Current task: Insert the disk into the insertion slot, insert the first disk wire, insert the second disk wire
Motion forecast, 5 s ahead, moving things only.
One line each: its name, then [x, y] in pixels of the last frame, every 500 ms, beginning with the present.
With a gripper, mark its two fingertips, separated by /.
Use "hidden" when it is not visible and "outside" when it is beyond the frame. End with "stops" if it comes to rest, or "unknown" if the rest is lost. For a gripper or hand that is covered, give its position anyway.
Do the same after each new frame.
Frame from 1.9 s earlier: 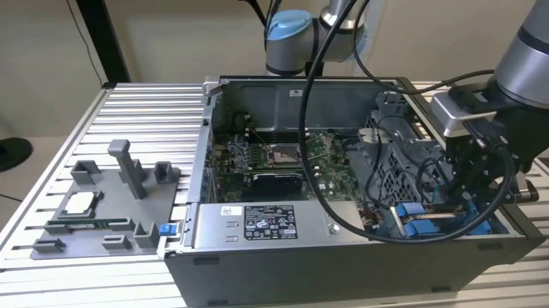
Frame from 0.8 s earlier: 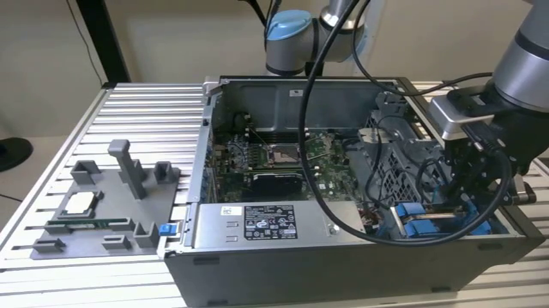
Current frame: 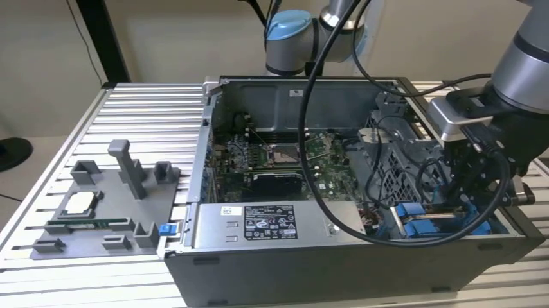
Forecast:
gripper: [453, 199]/[453, 199] [452, 200]/[452, 200] [451, 202]/[451, 202] [451, 201]/[451, 201] [457, 193]/[457, 193] [462, 187]/[462, 187] [462, 187]/[462, 187] [457, 187]/[457, 187] [453, 188]/[453, 188] [456, 187]/[456, 187] [464, 187]/[464, 187]

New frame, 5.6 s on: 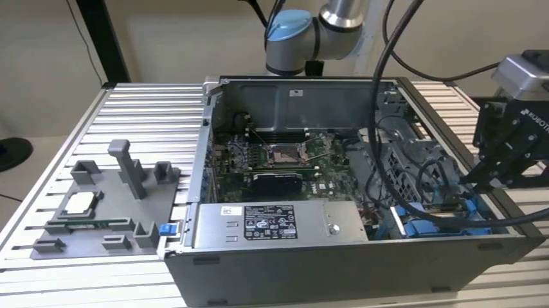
gripper: [475, 185]/[475, 185] [482, 184]/[482, 184] [481, 183]/[481, 183] [469, 153]/[508, 204] [467, 151]/[506, 201] [466, 148]/[504, 199] [464, 147]/[500, 197] stops

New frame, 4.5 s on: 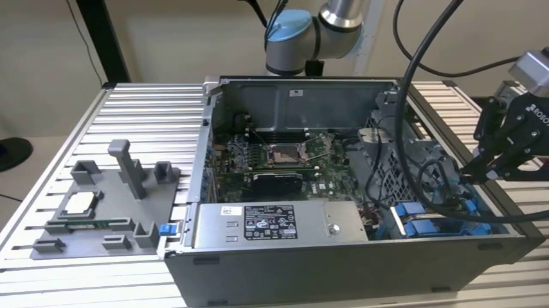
gripper: [462, 147]/[496, 198] [461, 147]/[496, 197] [460, 146]/[495, 196] [459, 146]/[495, 196] [459, 146]/[494, 197] [459, 146]/[494, 197] [459, 147]/[494, 198] [459, 146]/[494, 197] [459, 146]/[493, 196] [468, 174]/[468, 174] [468, 174]/[468, 174]

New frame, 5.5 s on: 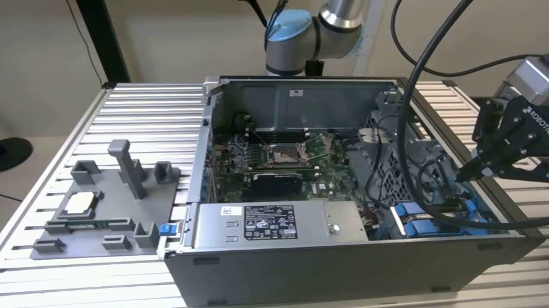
gripper: [467, 174]/[467, 174] [467, 174]/[467, 174] [459, 144]/[492, 195] [458, 143]/[491, 194] [458, 142]/[490, 193] [466, 171]/[466, 171] [466, 171]/[466, 171] [467, 170]/[467, 170] [469, 166]/[469, 166] stops

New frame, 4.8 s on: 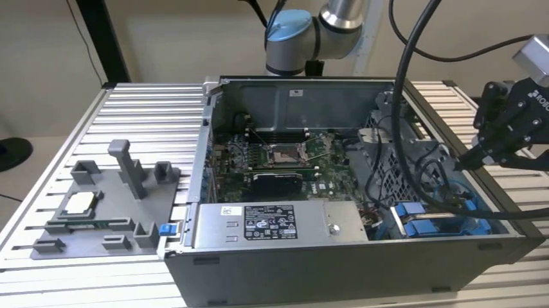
black disk wire: [433, 153] [431, 153] [430, 154] [428, 157] [426, 160] [425, 162] [425, 165] [425, 169] [424, 170] stops
gripper: [467, 163]/[467, 163] [465, 163]/[465, 163] [462, 166]/[462, 166] [458, 170]/[458, 170] [454, 174]/[454, 174] [452, 179]/[452, 179] [451, 183]/[451, 183] [454, 186]/[454, 186] [453, 189]/[453, 189] [450, 193]/[450, 193] [449, 195]/[449, 195]

